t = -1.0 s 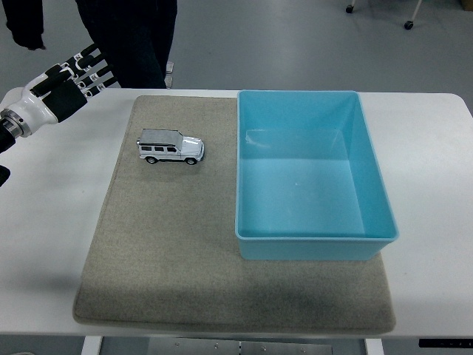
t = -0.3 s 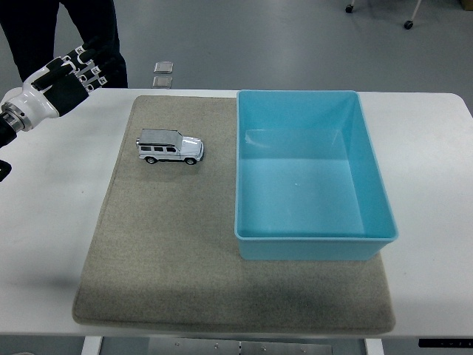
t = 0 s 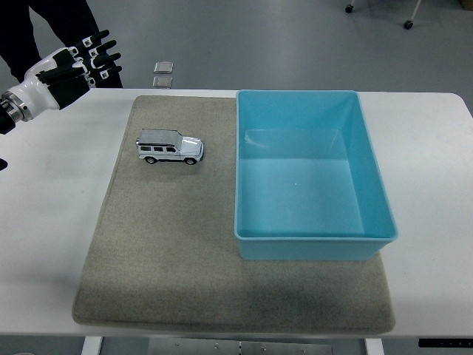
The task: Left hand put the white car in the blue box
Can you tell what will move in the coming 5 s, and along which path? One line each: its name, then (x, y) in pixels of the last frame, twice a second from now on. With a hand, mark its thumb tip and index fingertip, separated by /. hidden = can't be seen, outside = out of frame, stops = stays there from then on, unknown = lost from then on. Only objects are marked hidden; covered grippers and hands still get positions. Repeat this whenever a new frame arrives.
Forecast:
white toy car: (170, 146) (170, 146) (170, 146) (170, 146) (170, 146) (170, 146) (166, 140) (165, 114) (208, 84) (295, 127) (297, 163)
left robot hand: (83, 70)/(108, 32) (137, 107)/(151, 50) (157, 151)/(182, 95) (163, 166)/(190, 115) (158, 159)/(187, 110) (161, 158)/(183, 132) (160, 147)/(178, 125) (158, 120)/(177, 98) (199, 90)/(222, 68) (288, 130)/(308, 115) (297, 164)/(309, 152)

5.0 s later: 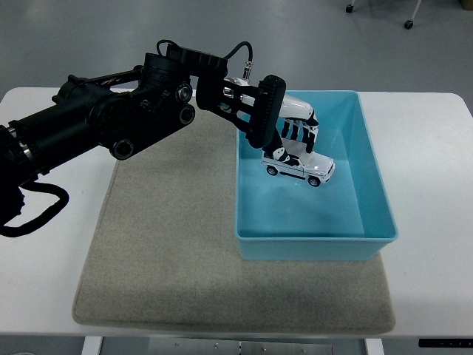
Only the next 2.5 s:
white toy car: (297, 163) (291, 171) stops
left robot hand: (297, 164)/(309, 152) (298, 143)/(346, 85) (271, 64)/(280, 5) (182, 54)/(188, 29) (145, 71)/(154, 60) (136, 72)/(144, 62)

